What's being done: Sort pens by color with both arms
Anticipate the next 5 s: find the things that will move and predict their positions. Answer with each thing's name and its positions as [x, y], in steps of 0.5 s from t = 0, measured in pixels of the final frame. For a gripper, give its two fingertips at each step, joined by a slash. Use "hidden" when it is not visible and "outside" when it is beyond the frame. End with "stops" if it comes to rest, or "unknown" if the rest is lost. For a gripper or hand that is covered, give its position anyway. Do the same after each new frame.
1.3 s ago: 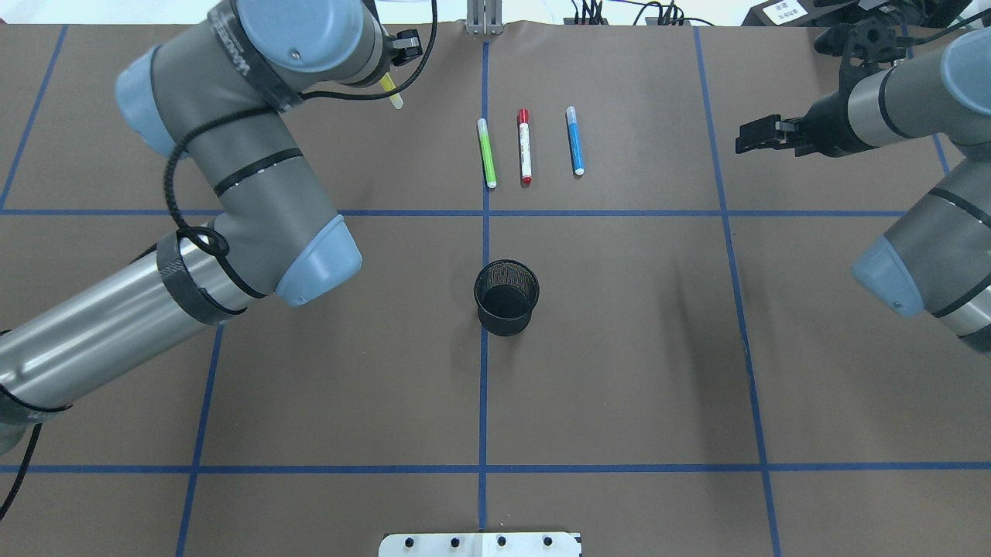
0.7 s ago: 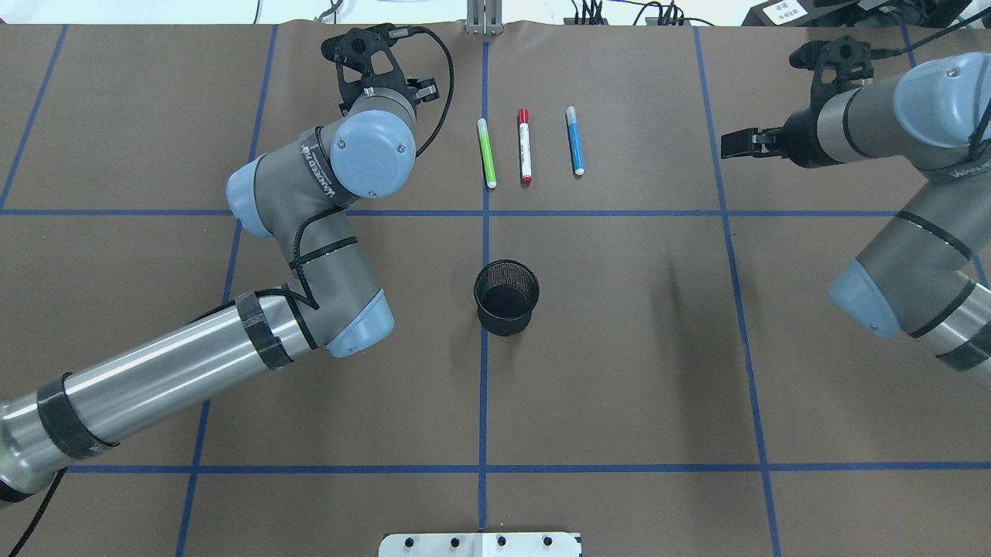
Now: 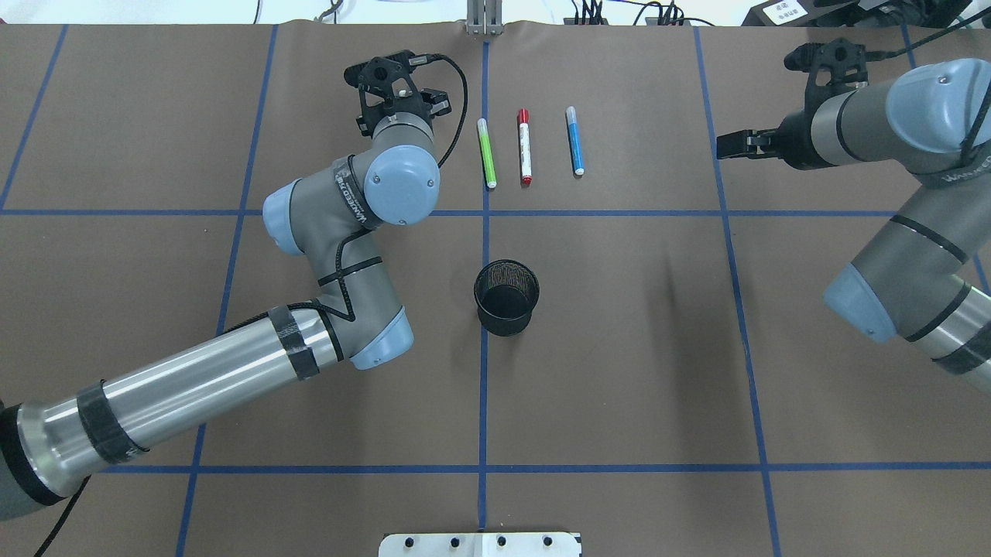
robot's left gripper: [396, 97]/[406, 94] [408, 100]/[418, 98] [403, 111]/[437, 104] [367, 117]/[427, 115] [218, 129]/[282, 144] [45, 138]/[104, 157] outside/[5, 185] outside outside outside outside
robot's right gripper: [720, 153]/[777, 152] [719, 154]/[776, 154] [719, 157]/[775, 157] [718, 157]/[774, 161] [746, 157]/[802, 163] [860, 152]/[917, 158] outside outside outside outside outside

